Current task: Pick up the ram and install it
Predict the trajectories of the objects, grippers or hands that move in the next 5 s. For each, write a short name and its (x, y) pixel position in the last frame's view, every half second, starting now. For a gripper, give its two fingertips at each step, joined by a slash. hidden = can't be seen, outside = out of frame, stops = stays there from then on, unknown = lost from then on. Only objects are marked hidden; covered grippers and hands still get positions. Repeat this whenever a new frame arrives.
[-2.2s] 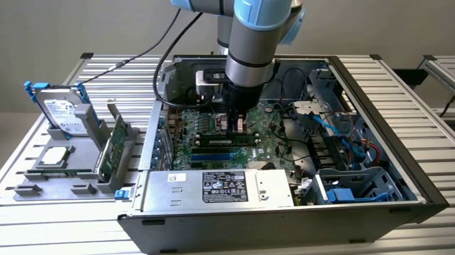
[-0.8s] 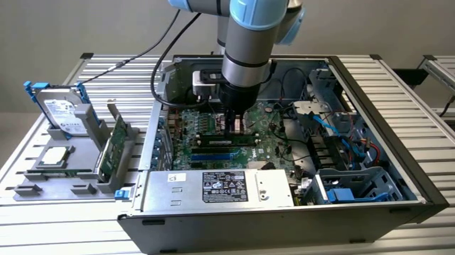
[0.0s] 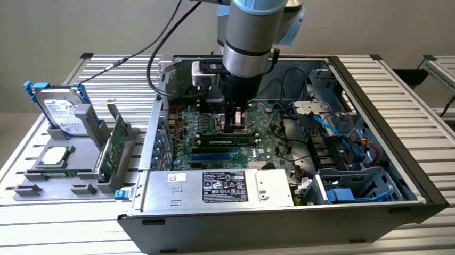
gripper: (228, 131)/(228, 131) (229, 128)/(229, 128) (226, 128)/(227, 128) (223, 129)/(223, 129) (222, 131)/(222, 132) stops

